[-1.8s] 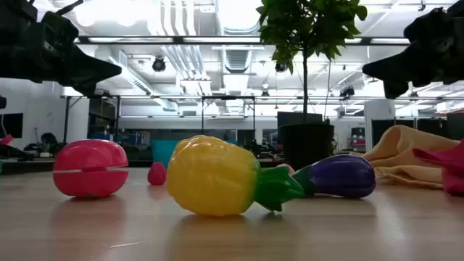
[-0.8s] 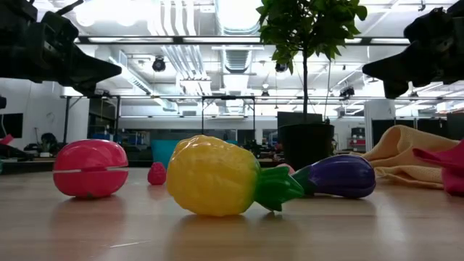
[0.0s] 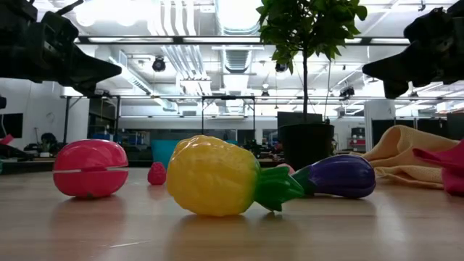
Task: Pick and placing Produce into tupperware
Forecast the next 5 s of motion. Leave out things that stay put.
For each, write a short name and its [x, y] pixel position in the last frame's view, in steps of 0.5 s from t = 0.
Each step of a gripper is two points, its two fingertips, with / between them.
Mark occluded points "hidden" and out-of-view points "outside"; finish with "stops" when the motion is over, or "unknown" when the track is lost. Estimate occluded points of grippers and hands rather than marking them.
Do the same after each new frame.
robot's left gripper: [118, 72]/[118, 72] [118, 72]/[118, 72] [118, 72]/[118, 72] [118, 72]/[118, 72] [118, 72]/[118, 72] [118, 62]/[118, 62] [122, 50]/[121, 48] [124, 38]/[121, 31] [126, 41]/[123, 35] [126, 41]/[123, 35] [128, 45]/[125, 38]
robot's right gripper: [363, 71]/[362, 71] [363, 71]/[362, 71] [363, 71]/[363, 71] [363, 71]/[362, 71] [360, 67]/[360, 67] [360, 47]/[360, 47] [360, 47]/[357, 51] [353, 42]/[343, 58] [362, 45]/[353, 59] [335, 70]/[338, 78] [273, 132]/[289, 135]

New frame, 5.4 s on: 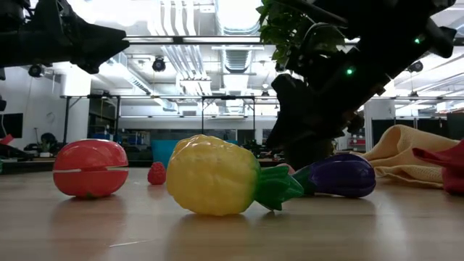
small pink toy fruit: [285, 173] hidden hidden hidden [259, 139] [224, 90] hidden hidden hidden hidden hidden
robot's right gripper: [269, 150]/[290, 150] [276, 182]/[295, 177] [277, 179]/[293, 175] [278, 175]/[285, 174] [249, 145]/[252, 145] [215, 96]/[218, 96] [193, 102]/[197, 102] [193, 114]/[196, 113] [206, 124]/[209, 122] [208, 130]/[216, 126] [201, 127]/[212, 122]

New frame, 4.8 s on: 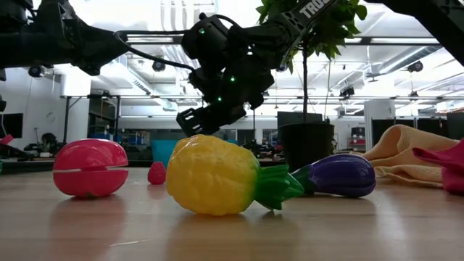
robot's right gripper: [207, 131]/[217, 125] [180, 110]/[190, 107] [185, 138]/[189, 134] [223, 152]/[222, 145] [233, 175]/[230, 168] [234, 180]/[232, 175] [236, 180]/[235, 179] [228, 175]/[228, 174] [204, 149]/[204, 148] [207, 129]/[207, 128] [214, 137]/[215, 136]

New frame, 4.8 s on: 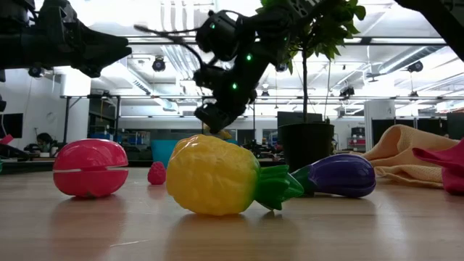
purple toy eggplant: [334, 176] [334, 176] [334, 176] [334, 176] [334, 176] [334, 176] [334, 176] [334, 176] [335, 177] [335, 176] [318, 168]
robot's right gripper: [213, 133]/[214, 132] [214, 138]/[215, 136] [196, 116]/[204, 114] [222, 6]/[226, 13] [305, 7]/[301, 23] [341, 105]/[324, 111] [355, 180]/[331, 167] [356, 202]/[329, 183] [349, 200]/[331, 187] [341, 196]/[330, 187] [324, 184]/[317, 177]

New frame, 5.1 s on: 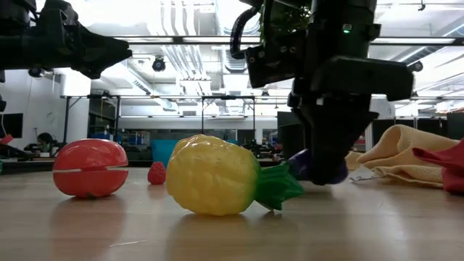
purple toy eggplant: [314, 166] [248, 133] [219, 117] [218, 120] [218, 122] hidden hidden hidden hidden hidden hidden
robot's right gripper: [319, 181]/[313, 174] [248, 142]/[252, 136] [217, 124]/[225, 119] [216, 123]/[224, 120] [214, 128]/[223, 125] [211, 130]/[223, 125] [191, 49]/[203, 53] outside [210, 2]/[215, 53] [214, 145]/[219, 148] [198, 194]/[207, 182]

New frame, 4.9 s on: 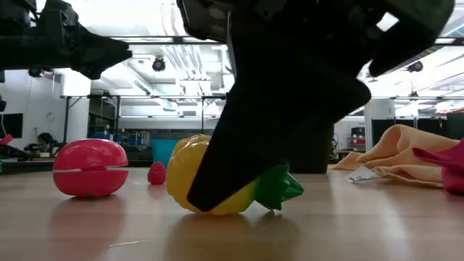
yellow toy pineapple: [231, 176] [230, 175] [228, 173] [212, 139] [204, 117] [214, 124] [218, 129] [214, 134] hidden hidden hidden
robot's right gripper: [204, 196]/[211, 184] [191, 187]/[204, 175] [196, 182]/[203, 175] [180, 129]/[191, 126] [189, 122]/[199, 118] [203, 126]/[212, 122] [210, 129]/[219, 125] [204, 126]/[216, 122] [200, 121]/[213, 118] outside outside

